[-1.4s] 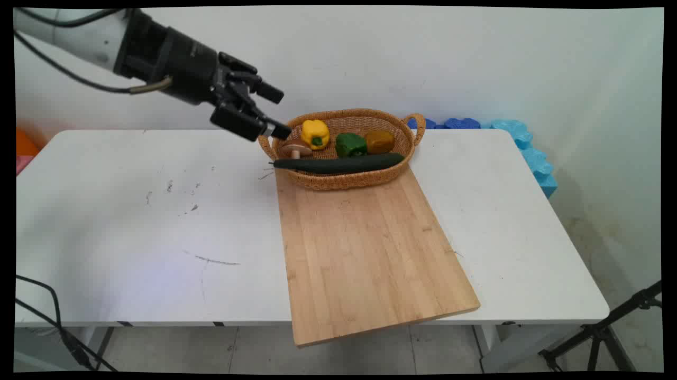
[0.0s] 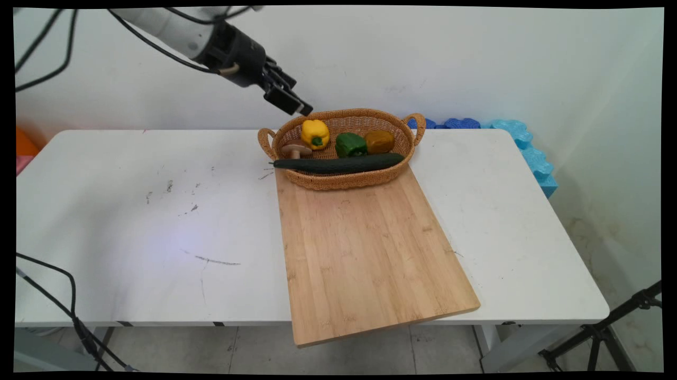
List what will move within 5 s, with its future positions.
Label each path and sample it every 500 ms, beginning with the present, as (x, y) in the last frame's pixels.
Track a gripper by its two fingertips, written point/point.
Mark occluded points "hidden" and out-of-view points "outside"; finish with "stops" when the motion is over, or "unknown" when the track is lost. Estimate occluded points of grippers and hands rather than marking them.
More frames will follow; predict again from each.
long green cucumber: (341, 165) (341, 165) (341, 165) (341, 164) (341, 164) (341, 164) (345, 148) (354, 121) (360, 129) (358, 161) (354, 189)
black robot gripper: (310, 111)/(294, 83) (314, 131)/(300, 111) (327, 151)/(316, 134) (335, 160)/(326, 146) (339, 164)/(331, 150) (343, 167)/(336, 154) (350, 151)/(344, 139) (361, 126)/(353, 114) (363, 134)/(355, 121) (358, 167)/(354, 156) (351, 197)/(353, 185)

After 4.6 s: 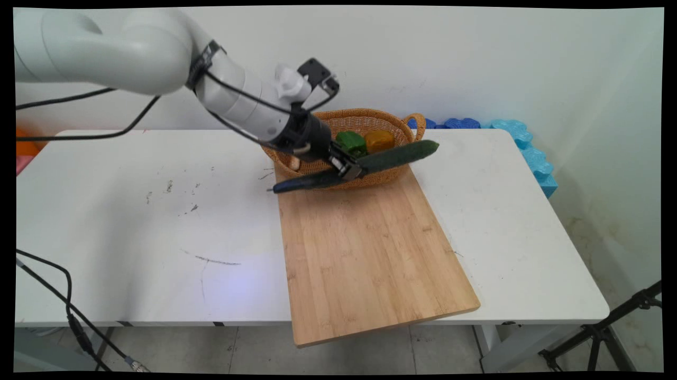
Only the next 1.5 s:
long green cucumber: (358, 168) (353, 193) (349, 205) (346, 210)
black robot gripper: (358, 174)/(353, 163) (350, 201)/(353, 190) (344, 213)/(349, 201) (338, 220)/(348, 207)

